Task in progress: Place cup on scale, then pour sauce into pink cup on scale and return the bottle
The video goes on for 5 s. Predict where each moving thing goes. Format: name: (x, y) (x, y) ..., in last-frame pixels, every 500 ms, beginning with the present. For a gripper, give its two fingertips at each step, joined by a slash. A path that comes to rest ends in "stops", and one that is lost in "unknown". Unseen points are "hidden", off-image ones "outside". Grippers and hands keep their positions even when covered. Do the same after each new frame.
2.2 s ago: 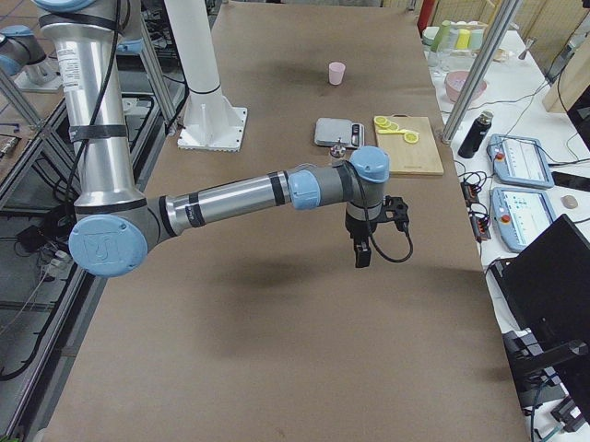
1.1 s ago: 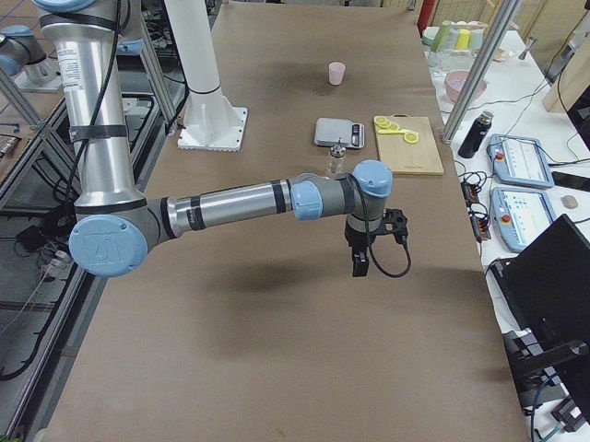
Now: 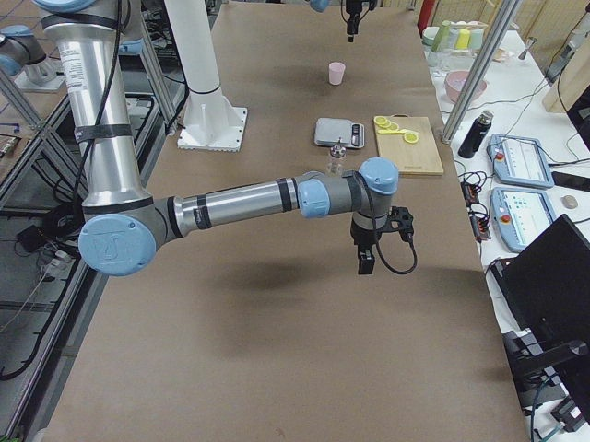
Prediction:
pink plastic cup: (336, 73) (336, 73) (336, 73) (336, 73) (336, 73) (336, 73) (336, 73) (338, 74) (340, 74) (343, 75) (340, 87)
robot's left gripper: (352, 41)/(348, 49) (345, 53)/(341, 60) (342, 57)/(339, 64) (339, 61)/(337, 67) (337, 65)/(335, 70) (336, 68)/(334, 73) (335, 70)/(334, 73) (334, 72)/(334, 72) (338, 72)/(338, 73) (341, 71)/(341, 71) (336, 84)/(336, 85)
robot's right gripper: (358, 246)/(362, 273) (358, 245)/(363, 273) (363, 247)/(369, 274) (361, 258)/(367, 285) (363, 256)/(370, 283) (364, 251)/(371, 278) (362, 242)/(371, 268) stops

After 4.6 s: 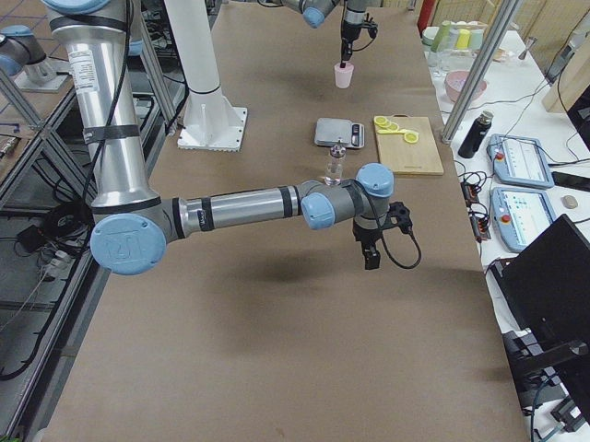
pink plastic cup: (343, 75) (339, 90) (337, 100) (336, 108) (335, 117) stops
robot's left gripper: (341, 73)/(341, 73) (336, 88)/(336, 88) (334, 100)/(335, 101) (335, 111)/(335, 111) (332, 116)/(332, 116) (332, 117)/(332, 118) (336, 99)/(340, 109) (345, 69)/(347, 77) (354, 47)/(354, 55) (356, 41)/(355, 50) (356, 40)/(355, 48)
robot's right gripper: (359, 242)/(368, 268) (358, 243)/(367, 269) (358, 243)/(366, 269) (357, 243)/(366, 269) (357, 243)/(366, 269) (356, 243)/(365, 268) (360, 222)/(371, 247) (349, 191)/(363, 212) (340, 179)/(354, 200) (331, 173)/(348, 190) (323, 165)/(339, 178)

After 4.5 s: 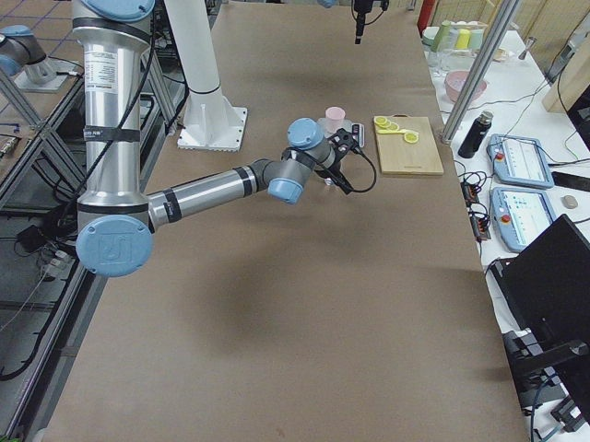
robot's right gripper: (332, 174)/(348, 191) (324, 165)/(340, 178) (310, 166)/(325, 178) (308, 160)/(324, 172) (313, 153)/(329, 164) (314, 158)/(329, 170) (319, 162)/(333, 175) (320, 158)/(333, 172) (319, 155)/(332, 169) (319, 160)/(332, 174) (321, 162)/(334, 176)

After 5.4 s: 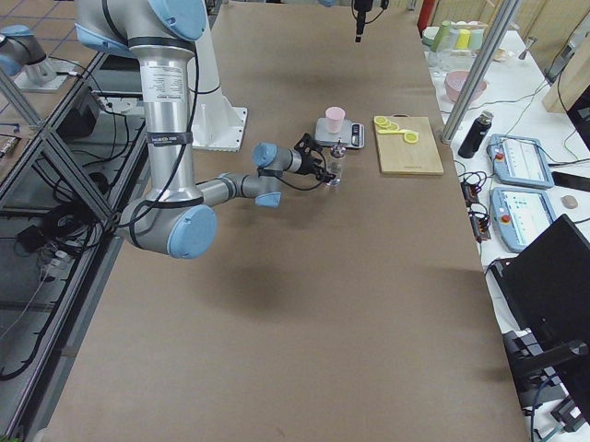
clear glass sauce bottle with metal spout: (335, 166) (335, 166) (335, 166) (335, 166) (335, 166) (335, 166) (336, 166) (337, 166) (337, 165) (338, 165) (340, 152)
robot's right gripper: (322, 164)/(335, 177) (323, 165)/(336, 179) (324, 164)/(337, 177) (325, 163)/(337, 177) (326, 166)/(339, 179) (328, 163)/(341, 177) (331, 166)/(343, 179) (333, 168)/(342, 178) (334, 168)/(342, 178) (335, 168)/(344, 177) (337, 155)/(346, 164)

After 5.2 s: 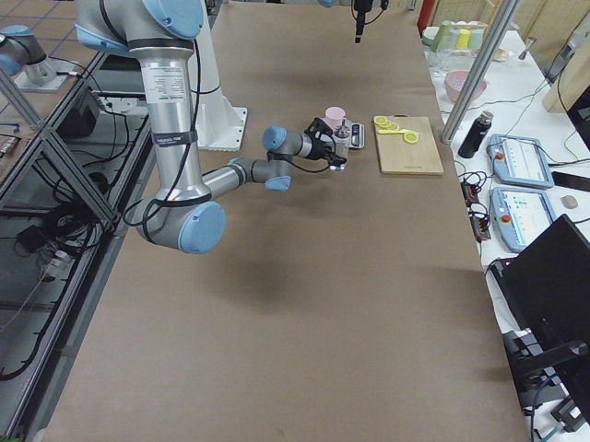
clear glass sauce bottle with metal spout: (340, 147) (341, 139) (343, 130) (344, 121) (344, 120) (345, 120) (346, 124) (347, 130) (345, 127) (343, 125) (342, 118)
robot's left gripper: (356, 40)/(355, 49) (355, 39)/(353, 47) (355, 31)/(351, 39) (353, 20)/(346, 27) (351, 13)/(344, 20) (350, 13)/(342, 20) (348, 12)/(340, 19) stops
robot's right gripper: (337, 152)/(346, 162) (335, 144)/(344, 151) (334, 143)/(344, 147) (340, 137)/(351, 135) (339, 136)/(351, 130) (341, 135)/(352, 126) (345, 136)/(356, 127) (345, 141)/(356, 130) (345, 139)/(355, 128) (343, 135)/(354, 123) (339, 134)/(349, 122)

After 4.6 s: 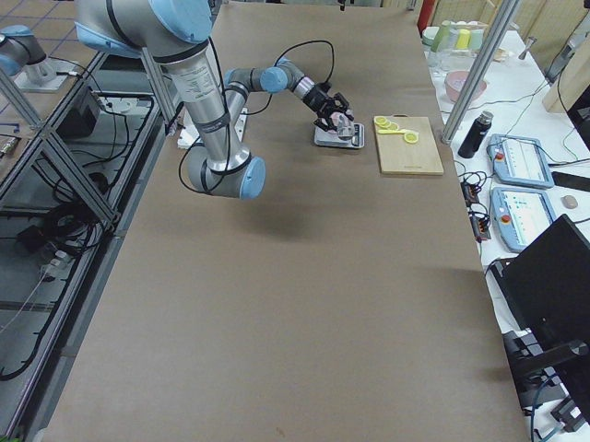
clear glass sauce bottle with metal spout: (343, 124) (341, 117) (340, 109) (339, 108) (339, 108) (338, 108) (336, 112) (336, 128) (336, 140) (336, 149) (336, 156)
robot's left gripper: (349, 10)/(340, 16) (349, 9)/(340, 16) (350, 8)/(341, 14) (352, 5)/(343, 12) (353, 4)/(344, 10) (354, 2)/(345, 9) (356, 1)/(346, 8) outside/(347, 6) stops
robot's right gripper: (343, 135)/(353, 123) (338, 133)/(348, 121) (336, 128)/(346, 118) (336, 119)/(347, 114) (334, 121)/(344, 119) (333, 123)/(343, 125) (332, 122)/(341, 128) (333, 136)/(341, 146) (332, 144)/(340, 154) (333, 150)/(341, 161) (333, 161)/(341, 172)

